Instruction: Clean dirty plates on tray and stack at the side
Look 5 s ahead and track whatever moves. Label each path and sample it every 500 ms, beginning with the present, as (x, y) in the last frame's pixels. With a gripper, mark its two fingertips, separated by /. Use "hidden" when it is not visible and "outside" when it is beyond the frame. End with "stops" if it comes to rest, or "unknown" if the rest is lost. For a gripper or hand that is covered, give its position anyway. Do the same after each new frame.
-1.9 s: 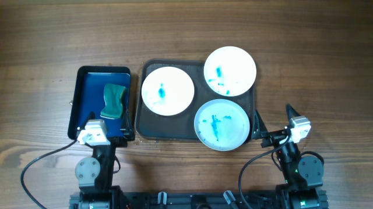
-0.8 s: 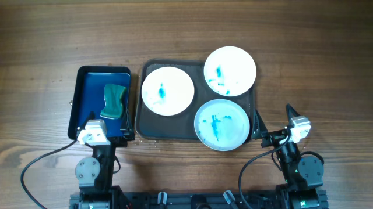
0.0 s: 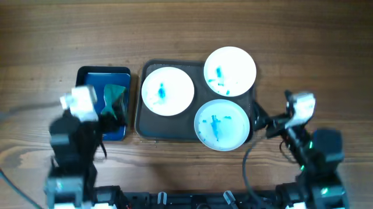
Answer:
green sponge: (113, 101) (113, 101) (113, 101) (113, 101) (113, 101) (113, 101) (113, 102) (113, 101) (117, 95) (157, 94) (178, 98)
robot's left gripper: (89, 99)/(121, 95) (97, 85)/(126, 78) (89, 87)/(119, 77) (87, 89)/(116, 78) (98, 99)/(117, 95) (102, 102)/(116, 99) (108, 101)/(120, 100) (116, 104)/(117, 104) (111, 88)/(111, 88) (158, 90)/(158, 90) (181, 96)/(181, 96)
robot's right gripper: (253, 100)/(284, 91) (235, 70)/(261, 68) (191, 90)/(199, 90) (192, 91)/(192, 91) stops

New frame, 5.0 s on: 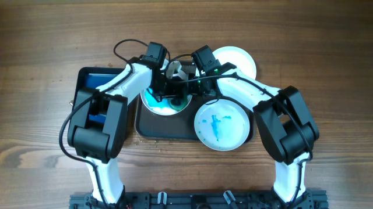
green sponge: (178, 98) (162, 93) (177, 96) (172, 98) (162, 99) (155, 100) (160, 96) (176, 92) (173, 93) (180, 93) (169, 86)
white plate with blue blot: (166, 91) (166, 89) (166, 93) (167, 95) (168, 96) (170, 97) (172, 95) (175, 92) stops
robot's left gripper: (181, 96)/(181, 96) (158, 91)/(158, 91) (179, 99)/(179, 99) (163, 93)/(163, 93) (171, 102)/(171, 102) (158, 100)/(158, 100) (174, 87)/(174, 87) (186, 96)/(186, 96) (158, 87)/(158, 87) (194, 101)/(194, 101) (156, 84)/(156, 84)
robot's right gripper: (190, 90)/(191, 90) (190, 90)/(190, 90) (189, 92)/(189, 92) (182, 95)/(182, 95) (192, 99)/(192, 99) (196, 96)/(197, 96) (201, 92)/(201, 92) stops

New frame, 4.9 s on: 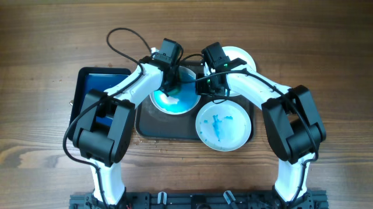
green sponge: (173, 86) (157, 85) (132, 83) (108, 81) (108, 81) (110, 80) (123, 77) (141, 75) (146, 77) stops
white plate with blue blot: (175, 90) (175, 93) (175, 95) (178, 92) (183, 78) (181, 75) (209, 74) (272, 68) (289, 93) (288, 97) (288, 97)
robot's left gripper: (167, 82)/(167, 82) (155, 97)/(156, 97) (113, 76)/(113, 76) (106, 81)/(106, 80) (106, 80)/(106, 80) (106, 80)/(106, 80) (118, 74)/(118, 74) (144, 72)/(144, 72) (145, 74)/(145, 74) stops
robot's right gripper: (200, 92)/(200, 92) (197, 94)/(198, 94) (199, 94)/(199, 94) (204, 81)/(204, 81) (200, 71)/(200, 71) (197, 60)/(197, 59) (202, 65)/(202, 65) (318, 79)/(318, 80) (312, 101)/(318, 105) (263, 102)/(273, 107) (243, 123)/(250, 124)

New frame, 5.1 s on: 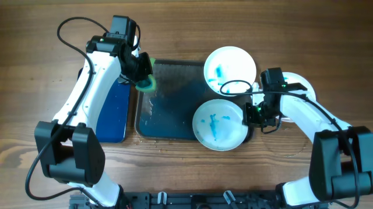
green sponge: (146, 77) (146, 77) (154, 80) (164, 102) (184, 102) (164, 98) (172, 116) (169, 109) (166, 102) (157, 92) (147, 83)
pale blue plate with blue streak: (220, 125) (182, 102) (175, 99) (175, 100) (175, 98) (170, 98) (174, 107) (173, 100) (172, 94) (178, 96) (183, 98)
robot's left gripper: (145, 76)/(145, 76) (145, 76)/(145, 76) (152, 78)/(152, 78) (167, 101)/(167, 101) (192, 99)/(192, 99) (157, 95)/(157, 95) (180, 117)/(180, 117) (181, 102)/(181, 102) (155, 96)/(155, 95) (157, 84)/(157, 84) (137, 70)/(137, 70)
robot's right gripper: (243, 123)/(246, 124) (209, 102)/(209, 102) (199, 103)/(200, 103) (199, 103)/(199, 103) (200, 100)/(200, 100) (194, 102)/(195, 102) (200, 100)/(200, 100) (201, 98)/(201, 98) (196, 101)/(196, 101) (196, 101)/(196, 101) (201, 102)/(202, 102)

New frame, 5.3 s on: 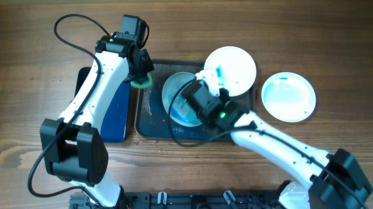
green sponge: (142, 78) (142, 79) (142, 79) (142, 79) (142, 79) (142, 79) (142, 79) (143, 79) (151, 83) (167, 91) (184, 99)
pale blue plate with blue streak: (186, 99) (192, 80) (188, 86) (231, 82) (275, 86) (288, 97) stops
white plate with blue spots: (230, 71) (230, 71) (230, 71) (230, 71) (230, 71) (230, 71) (229, 72) (213, 82) (190, 95) (187, 90) (184, 85)
robot's left gripper: (139, 72)/(139, 72) (139, 73)/(139, 73) (139, 73)/(139, 73) (139, 73)/(139, 73) (139, 73)/(139, 73) (139, 73)/(139, 73) (139, 73)/(139, 73) (139, 74)/(139, 74) (159, 81)/(159, 81) (178, 101)/(178, 101) (184, 97)/(184, 97)
robot's right gripper: (211, 93)/(212, 93) (205, 76)/(205, 76) (206, 81)/(206, 81) (238, 79)/(239, 79) (310, 103)/(310, 103) (286, 66)/(300, 72) (247, 57)/(256, 57) (245, 73)/(245, 73) (208, 97)/(208, 97) (207, 96)/(207, 96) (206, 92)/(207, 92)

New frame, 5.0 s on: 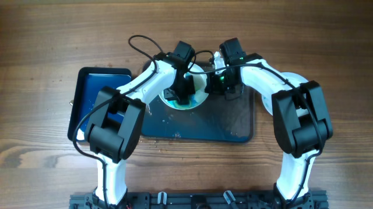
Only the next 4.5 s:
green sponge: (184, 99) (178, 91) (185, 88) (183, 96) (169, 89) (154, 83) (154, 83) (139, 93) (119, 105) (103, 114)
white plate with blue spots: (184, 85) (183, 87) (181, 89) (177, 98) (175, 99) (201, 89) (211, 80) (209, 79) (206, 79) (203, 80)
robot's left gripper: (184, 97)/(184, 97) (172, 79)/(172, 79) (198, 88)/(198, 88) (173, 89)/(173, 89) (179, 92)/(179, 92) (147, 78)/(147, 78) (155, 79)/(155, 79) (154, 80)/(154, 80) (91, 95)/(91, 95) (89, 104)/(117, 99)
robot's right gripper: (206, 92)/(207, 92) (205, 96)/(206, 96) (205, 99)/(205, 99) (198, 103)/(199, 103) (199, 102)/(199, 103) (231, 90)/(232, 90) (233, 79)/(233, 79) (224, 74)/(225, 74) (224, 76)/(224, 76) (253, 70)/(253, 70)

